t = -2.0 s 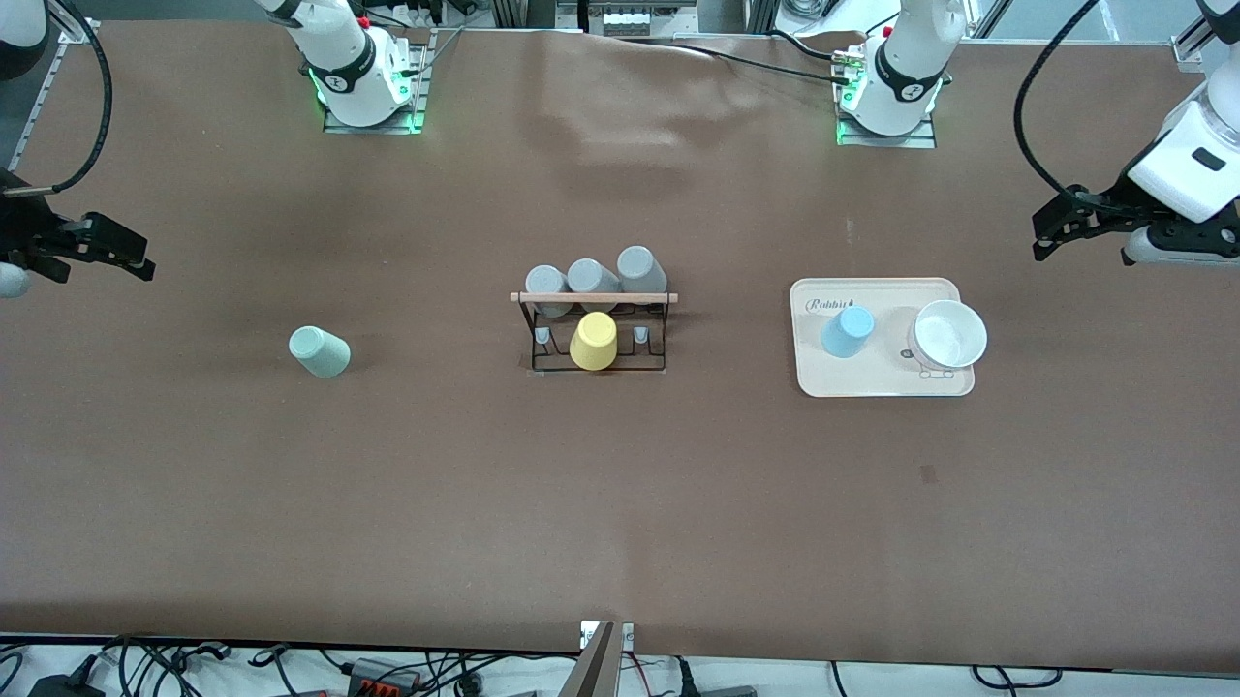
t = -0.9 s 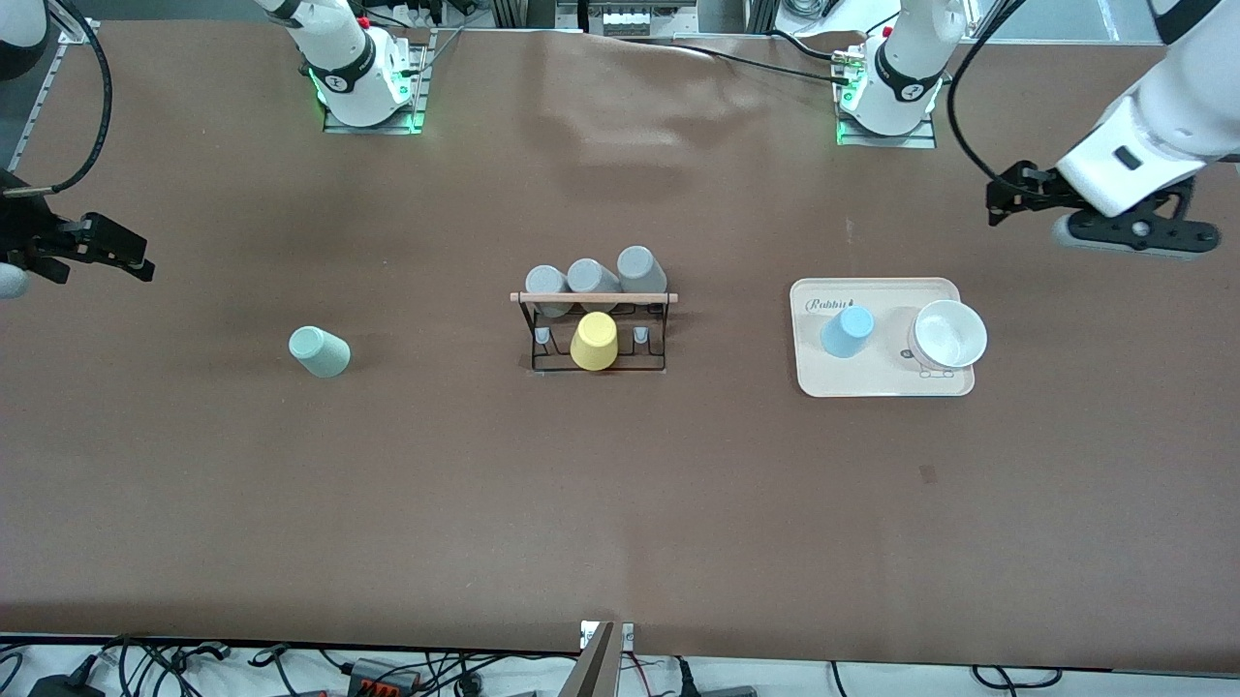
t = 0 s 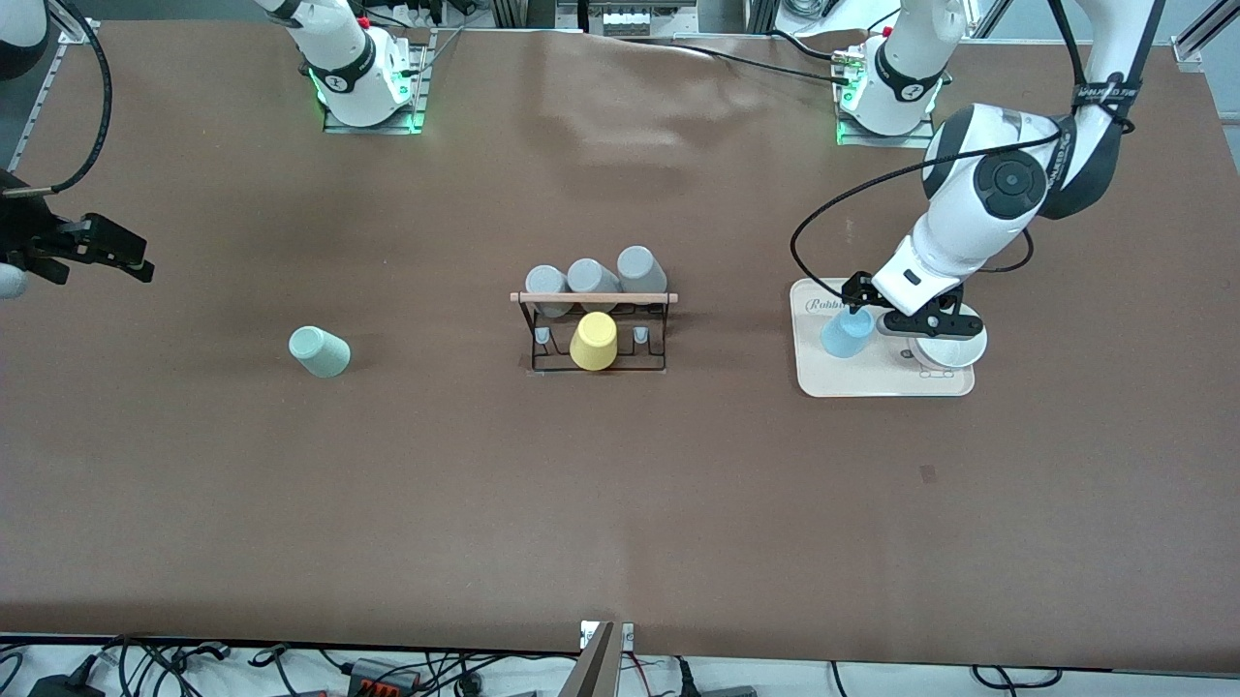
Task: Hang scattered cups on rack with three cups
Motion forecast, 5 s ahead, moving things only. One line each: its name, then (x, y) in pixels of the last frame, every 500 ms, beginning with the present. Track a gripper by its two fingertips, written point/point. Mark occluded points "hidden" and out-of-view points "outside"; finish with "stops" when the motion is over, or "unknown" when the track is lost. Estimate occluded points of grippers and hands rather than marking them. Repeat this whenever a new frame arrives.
blue cup: (847, 331) (847, 331) (847, 331) (847, 333) (857, 343) (793, 339) (713, 337) (675, 344) (653, 342) (639, 340) (641, 338)
robot's left gripper: (854, 309)/(911, 312) (840, 319)/(893, 322) (829, 326)/(880, 330) (826, 329)/(870, 333) (840, 335)/(876, 338) (830, 330)/(876, 332) (687, 325)/(732, 321) (655, 335)/(700, 329) (623, 324)/(667, 319) stops
robot's right gripper: (69, 277)/(147, 275) (69, 277)/(147, 276) (68, 278)/(146, 277) (67, 280)/(145, 279) (67, 281)/(145, 279) (121, 305)/(194, 301) (157, 322)/(225, 317) (215, 341)/(277, 336) (254, 353)/(311, 349) (258, 350)/(314, 346) (246, 352)/(303, 348)

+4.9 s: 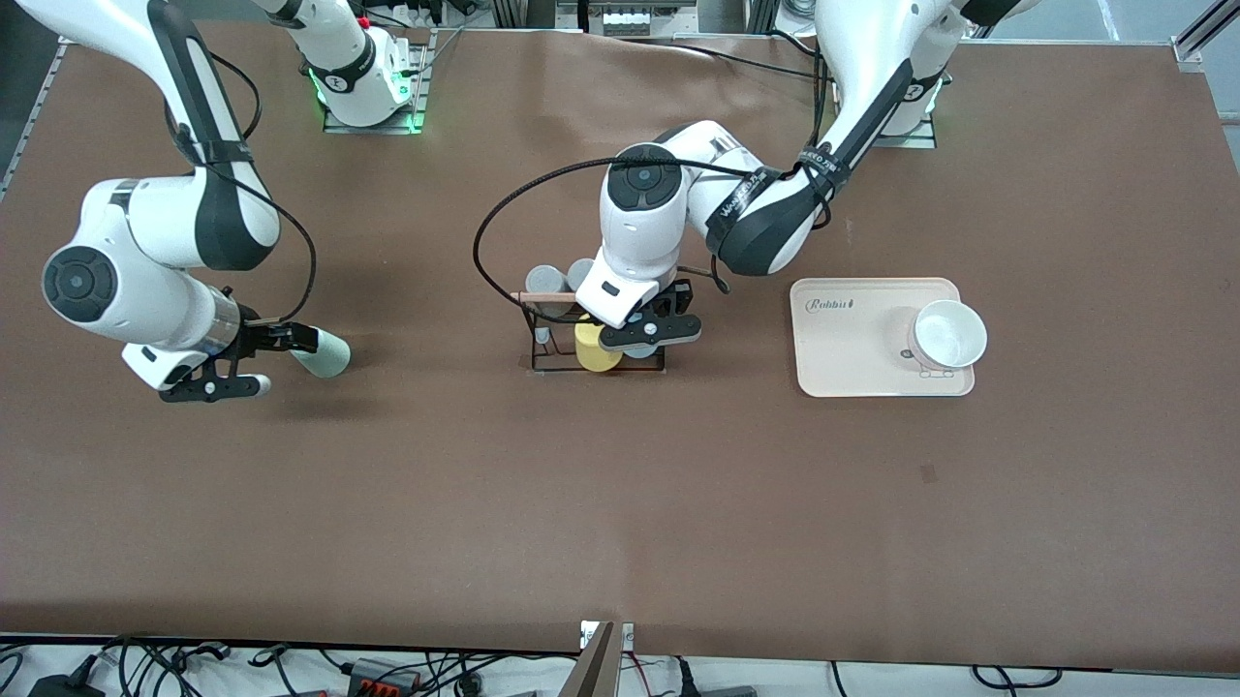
robot's left gripper: (616, 326)/(657, 321) (626, 335)/(666, 330) (629, 344)/(669, 341) (620, 349)/(676, 347) (656, 333)/(719, 324) (766, 319)/(838, 319) (914, 302)/(990, 309) (1034, 251)/(1116, 254) (1008, 241)/(1092, 250) (1015, 242)/(1099, 251) (1020, 243)/(1104, 251)
robot's right gripper: (253, 351)/(309, 347) (229, 341)/(289, 338) (233, 330)/(291, 327) (219, 335)/(280, 332) (228, 328)/(288, 325) (260, 344)/(314, 341) (273, 346)/(325, 344) (277, 347)/(328, 347) (281, 346)/(332, 348) (291, 347)/(326, 348) (277, 355)/(317, 353)

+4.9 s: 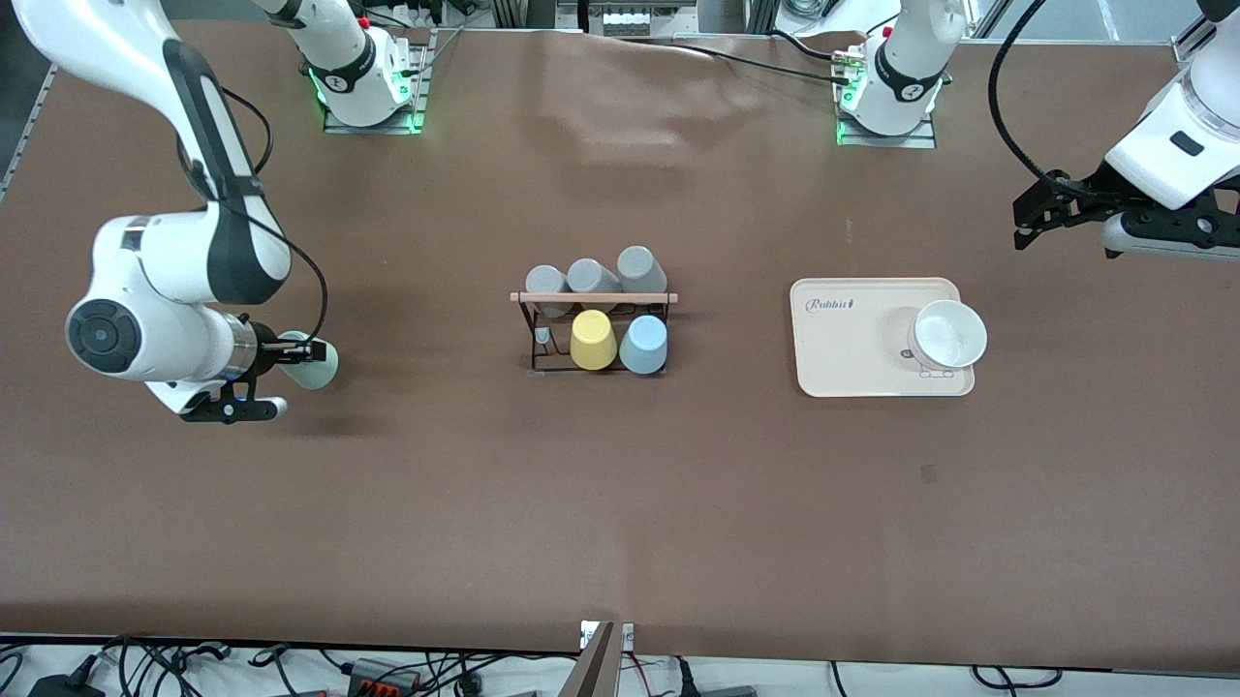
mint green cup: (306, 360) (357, 362) (448, 345) (521, 335) (535, 338) (540, 339) stops
robot's right gripper: (279, 354)/(317, 354) (321, 358)/(364, 351) (416, 333)/(461, 328) (485, 320)/(528, 320) (503, 320)/(545, 322) (511, 321)/(552, 323) (515, 327)/(555, 330) (519, 332)/(558, 334) (510, 333)/(567, 336) (450, 337)/(512, 345) (267, 361)/(335, 370)

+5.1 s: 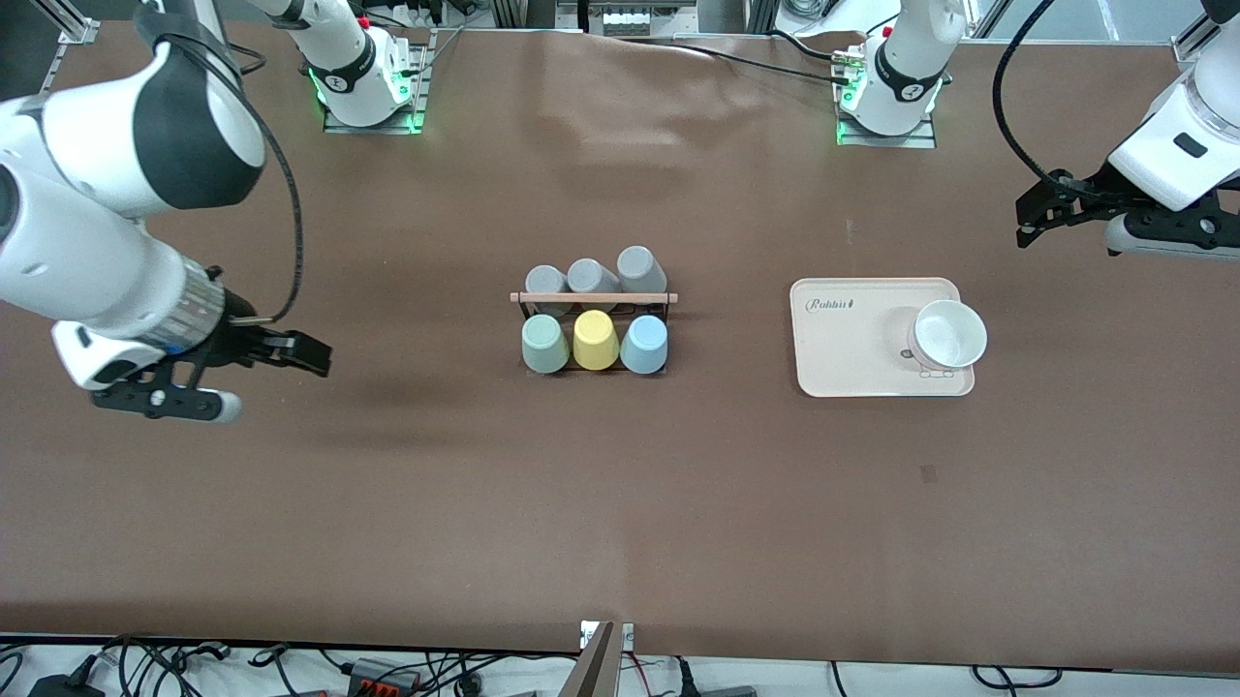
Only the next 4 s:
robot's right gripper: (254, 360)/(322, 369) (102, 356)/(177, 362) (38, 343)/(119, 344) (66, 301)/(144, 300) (94, 273)/(169, 271) (97, 264)/(171, 262) (96, 262)/(170, 260) (99, 255)/(173, 256) (98, 244)/(172, 246)

